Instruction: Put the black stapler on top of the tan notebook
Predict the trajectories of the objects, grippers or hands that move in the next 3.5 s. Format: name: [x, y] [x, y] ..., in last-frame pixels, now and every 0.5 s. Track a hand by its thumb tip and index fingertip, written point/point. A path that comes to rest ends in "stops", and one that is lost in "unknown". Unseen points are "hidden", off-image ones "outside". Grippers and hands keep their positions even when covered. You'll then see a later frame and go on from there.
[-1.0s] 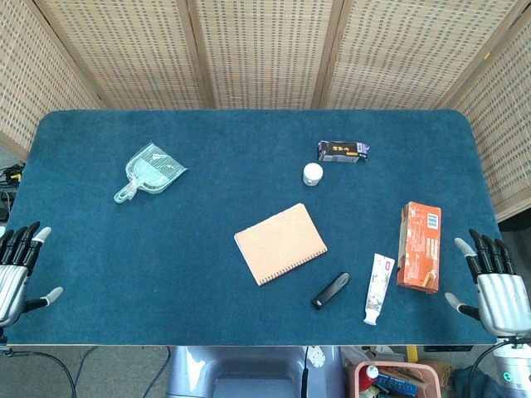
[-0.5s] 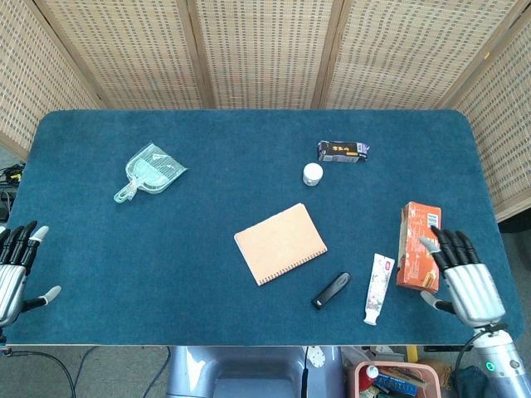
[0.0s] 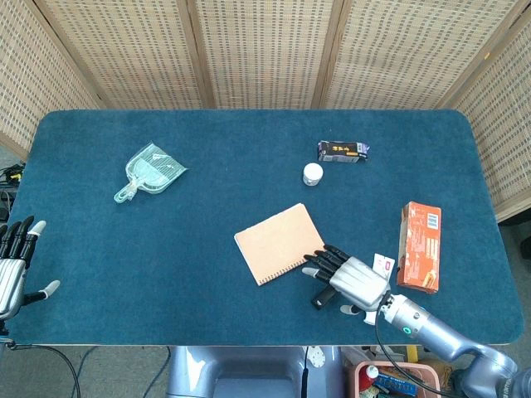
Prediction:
black stapler: [331, 290] [331, 290] [330, 288] [322, 276] [296, 246] [282, 239] stops
right robot hand: [342, 308]/[304, 270] [337, 316]/[294, 288] [330, 303]/[308, 289] [322, 290]/[297, 275] [296, 260]/[271, 247] [287, 253]/[258, 231] [326, 251]/[296, 210] [376, 246]/[352, 197]

